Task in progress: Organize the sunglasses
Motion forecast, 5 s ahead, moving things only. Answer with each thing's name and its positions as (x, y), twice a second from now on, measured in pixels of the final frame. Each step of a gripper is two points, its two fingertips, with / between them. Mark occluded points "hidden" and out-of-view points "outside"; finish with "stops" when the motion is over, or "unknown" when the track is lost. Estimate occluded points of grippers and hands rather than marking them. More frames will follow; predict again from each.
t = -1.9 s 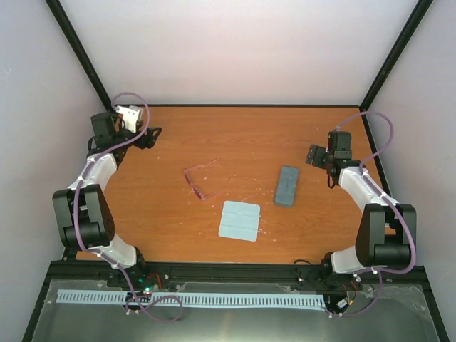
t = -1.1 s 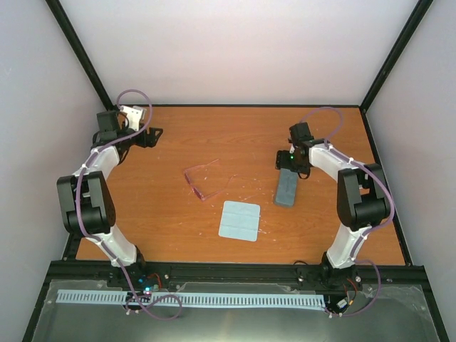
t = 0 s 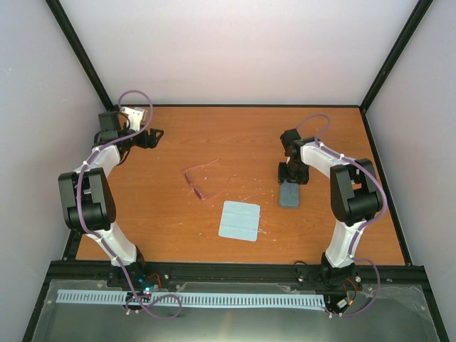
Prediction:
grey glasses case with green lining: (289, 187) (272, 173) (254, 166) (245, 166) (244, 168) (248, 167) (253, 171) (256, 171) (261, 168) stops
left gripper: (164, 131)/(157, 145) (197, 141)/(194, 147) (218, 152)/(217, 156) (230, 156)/(230, 159) (233, 156)/(233, 159) (234, 155)/(234, 158) (229, 156)/(228, 159) (221, 155)/(220, 158) (217, 153)/(216, 156) stops
right gripper: (280, 182)/(299, 182) (265, 163)/(267, 167) (248, 156)/(248, 161) (239, 158)/(239, 162) (238, 159)/(239, 163) (243, 157)/(243, 161) (248, 160)/(249, 164) (253, 158)/(254, 162) (256, 157)/(263, 160) (261, 162)/(273, 163) (267, 172)/(273, 175)

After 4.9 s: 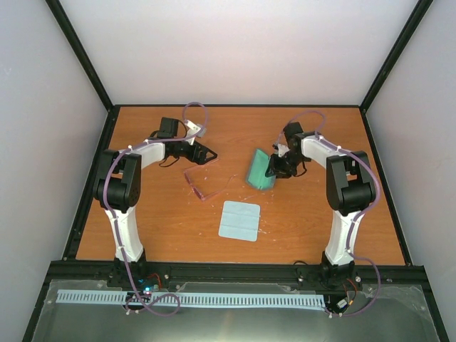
grey glasses case with green lining: (262, 170) (264, 160) (258, 146) (254, 152) (252, 153) (252, 154) (252, 154) (252, 154) (252, 153) (256, 153) (256, 153)
left gripper: (217, 155)/(216, 157) (217, 155)/(216, 157) (209, 147)/(208, 150) (191, 140)/(190, 143) (188, 138)/(186, 142) (188, 139)/(187, 142) (188, 139)/(187, 142) (187, 138)/(187, 141) (191, 138)/(189, 140) (189, 138)/(188, 141) (201, 148)/(204, 157)
right gripper: (266, 174)/(272, 177) (271, 161)/(276, 164) (264, 150)/(269, 154) (259, 157)/(265, 160) (256, 160)/(263, 163) (255, 161)/(261, 164) (255, 160)/(262, 164) (256, 159)/(263, 163) (256, 158)/(262, 162) (256, 158)/(263, 162) (258, 169)/(263, 176)

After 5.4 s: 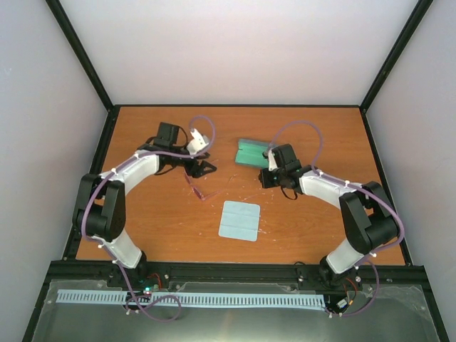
pink sunglasses: (204, 181) (204, 181) (204, 180) (201, 173) (198, 166) stops
light blue cleaning cloth: (239, 221) (239, 221) (239, 221) (239, 221) (240, 220) (241, 219) (242, 218) (242, 218) (242, 218) (242, 218) (243, 210)
left gripper: (211, 156)/(217, 169) (210, 184)/(213, 194) (211, 197)/(212, 203) (207, 194)/(207, 199) (205, 186)/(206, 191) (213, 188)/(213, 193) (221, 191)/(222, 196) (228, 195)/(229, 199) (230, 199)/(229, 203) (231, 199)/(230, 201) (232, 190)/(231, 192)
right gripper: (259, 177)/(263, 187) (252, 189)/(257, 198) (254, 194)/(259, 202) (256, 202)/(260, 209) (253, 207)/(256, 212) (252, 208)/(254, 211) (252, 207)/(254, 210) (252, 207)/(254, 210) (252, 207)/(254, 210) (252, 207)/(254, 210) (250, 199)/(252, 202)

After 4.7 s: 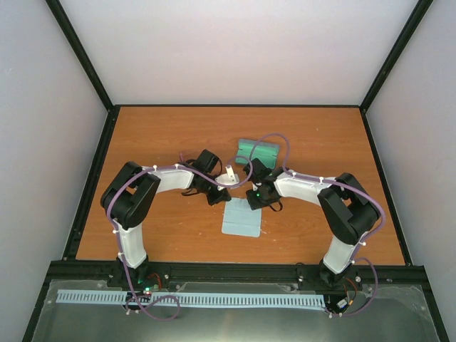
light blue cleaning cloth: (242, 217) (243, 205) (243, 203) (243, 203) stops
left gripper: (231, 198)/(230, 200) (233, 185)/(232, 187) (232, 185)/(230, 187) (229, 190)/(228, 192) (228, 196)/(227, 199) (227, 203)/(225, 207) (226, 206)/(222, 211) (225, 193)/(222, 198) (227, 186)/(223, 190) (227, 190)/(226, 194) (229, 194)/(228, 197)
right gripper: (252, 207)/(254, 209) (249, 195)/(252, 197) (252, 196)/(254, 199) (253, 201)/(255, 204) (255, 209)/(257, 211) stops

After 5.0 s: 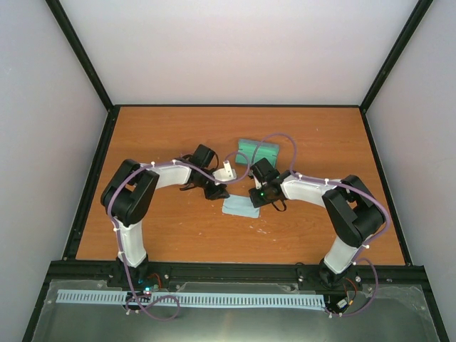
light blue cleaning cloth: (241, 206) (240, 206) (245, 202) (248, 199) (248, 199) (248, 199) (249, 193) (249, 184) (248, 173) (250, 167) (252, 162)
left gripper: (229, 194)/(228, 197) (229, 194)/(228, 196) (232, 184)/(230, 187) (232, 187)/(231, 190) (234, 192)/(232, 195) (235, 194)/(233, 196) (236, 187)/(235, 190) (237, 176)/(236, 179) (237, 163)/(235, 166) (240, 156)/(238, 159) (244, 150)/(242, 153)
right gripper: (254, 205)/(256, 208) (253, 205)/(255, 208) (255, 199)/(257, 202) (255, 196)/(257, 199) (254, 196)/(256, 199) (254, 197)/(256, 199) (255, 191)/(257, 194) (256, 182)/(258, 185) (254, 171)/(257, 174) (257, 166)/(259, 169) (260, 162)/(262, 165)

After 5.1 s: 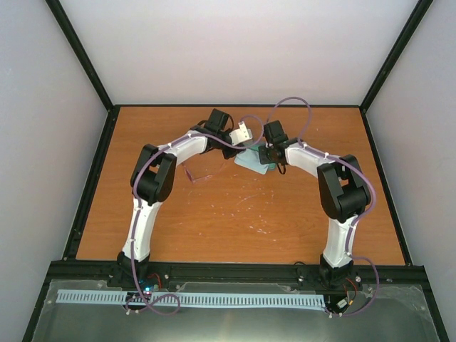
pink sunglasses: (198, 165) (198, 165) (198, 165) (198, 165) (198, 165) (198, 165) (198, 165) (198, 165) (198, 165) (199, 158) (197, 153)
left gripper: (244, 148)/(242, 151) (245, 150)/(243, 152) (245, 150)/(243, 152) (245, 157)/(243, 160) (243, 155)/(240, 160) (241, 152)/(237, 158) (201, 139)/(193, 145) (187, 153)/(178, 165) (189, 154)/(181, 162) (190, 156)/(186, 160) (190, 155)/(186, 159)
right gripper: (260, 162)/(262, 165) (261, 159)/(263, 162) (261, 158)/(263, 161) (261, 159)/(263, 162) (260, 159)/(264, 162) (264, 158)/(268, 164) (256, 158)/(258, 166) (247, 162)/(252, 171) stops

